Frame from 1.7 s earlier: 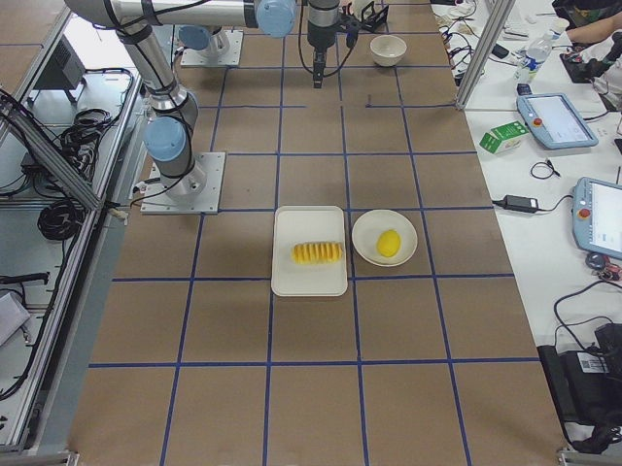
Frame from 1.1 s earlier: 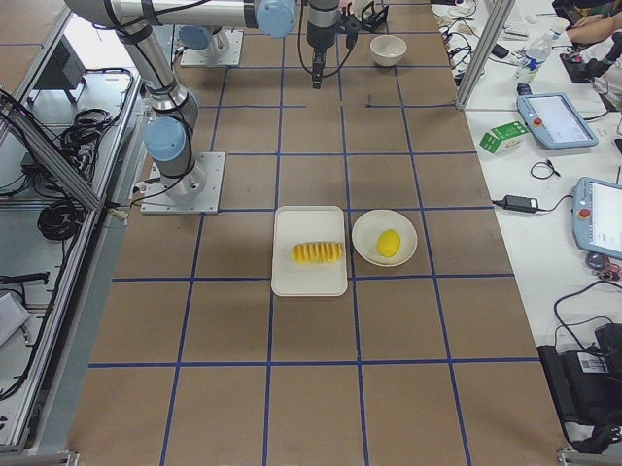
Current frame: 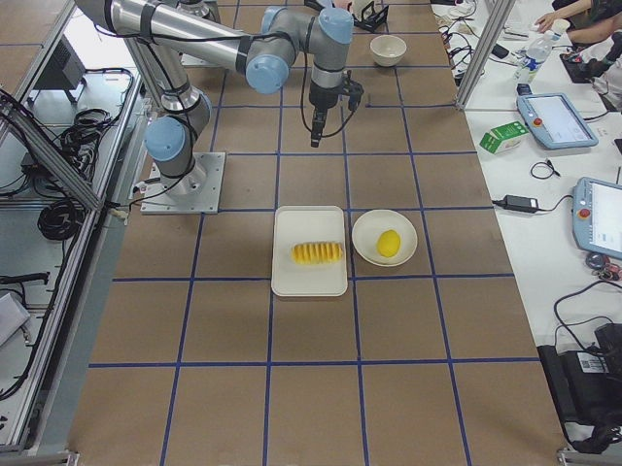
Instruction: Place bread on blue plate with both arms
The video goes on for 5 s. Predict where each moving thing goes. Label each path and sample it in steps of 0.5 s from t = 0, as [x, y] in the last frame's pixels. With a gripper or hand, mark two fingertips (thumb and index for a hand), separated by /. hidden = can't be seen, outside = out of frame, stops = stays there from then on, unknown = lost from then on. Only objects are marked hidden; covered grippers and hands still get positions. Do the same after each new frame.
ridged yellow bread: [317, 252] [317, 252] [317, 252] [317, 252] [317, 252] [317, 252] [316, 250] [314, 238] [312, 202] [312, 169] [314, 137]
human hand: [542, 29]/[535, 24] [538, 31]/[531, 27] [534, 32]/[527, 30] [532, 30]/[525, 28] [533, 25]/[526, 22] [531, 24]/[524, 20] [530, 24]/[522, 20] stops
robot's right gripper: [318, 127]/[314, 146] [322, 163]/[321, 184] [324, 199]/[325, 224] [323, 230]/[324, 256] [321, 238]/[321, 264] [319, 241]/[320, 266] [318, 246]/[319, 262] [316, 245]/[316, 250] [313, 211]/[313, 216] [315, 161]/[314, 165] [319, 133]/[318, 137]

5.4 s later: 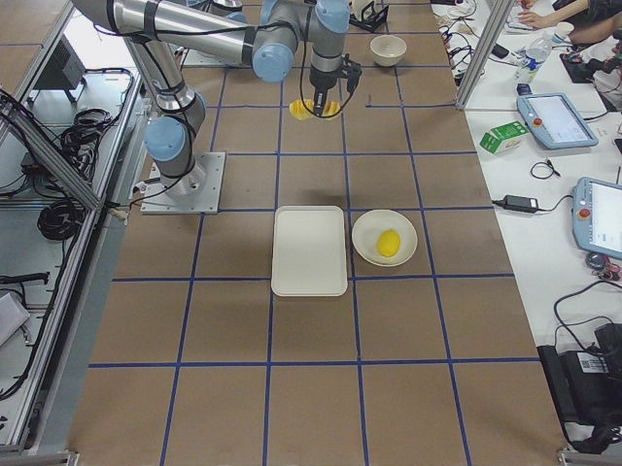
ridged yellow bread: [315, 109] [315, 105] [314, 101] [314, 98] [314, 98] [314, 99] [315, 99] [317, 100] [319, 100] [322, 100] [327, 98]
blue plate: hidden hidden hidden hidden hidden hidden hidden hidden [348, 63] [348, 82] [348, 100]
human hand: [526, 22]/[518, 18] [527, 24]/[519, 20] [528, 25]/[520, 21] [529, 27]/[521, 23] [531, 28]/[524, 25] [533, 30]/[526, 27] [536, 30]/[530, 28] [542, 27]/[536, 27] [549, 24]/[542, 26] [553, 22]/[546, 23] [551, 18]/[545, 17]
robot's left gripper: outside outside outside outside outside outside outside outside [338, 35]/[338, 35] [345, 73]/[345, 73] [344, 87]/[344, 87]
robot's right gripper: [318, 113]/[318, 117] [318, 102]/[317, 105] [317, 101]/[316, 105] [317, 102]/[316, 105] [317, 102]/[316, 105] [317, 102]/[316, 105] [317, 103]/[316, 107] [319, 103]/[318, 106] [322, 103]/[322, 107] [326, 103]/[325, 107] [330, 102]/[329, 105]

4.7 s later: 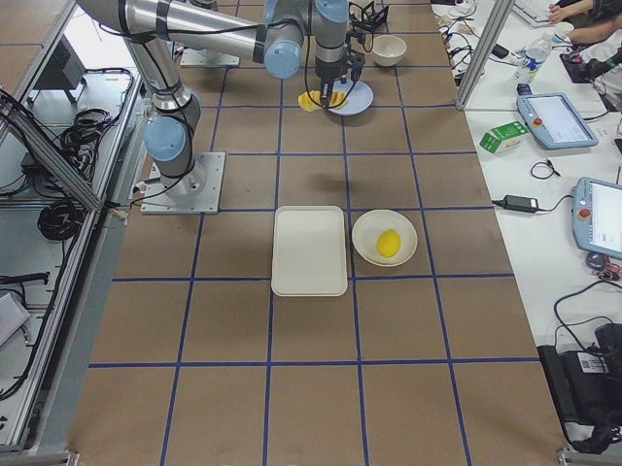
ridged yellow bread: [324, 100] [330, 97] [337, 93] [345, 89] [345, 92] [344, 96] stops
human hand: [554, 20]/[548, 20] [548, 16]/[542, 13] [546, 14]/[539, 10] stops
robot's left gripper: [345, 83]/[345, 83] [345, 83]/[345, 85] [343, 48]/[344, 58] [338, 5]/[336, 17] outside stops
robot's right gripper: [327, 103]/[326, 107] [333, 99]/[333, 102] [341, 95]/[340, 98] [348, 90]/[348, 93] [346, 96]/[346, 99] [344, 102]/[345, 105] [344, 94]/[346, 109] [350, 88]/[350, 105] [347, 73]/[346, 92] [333, 61]/[332, 79] [329, 65]/[327, 84]

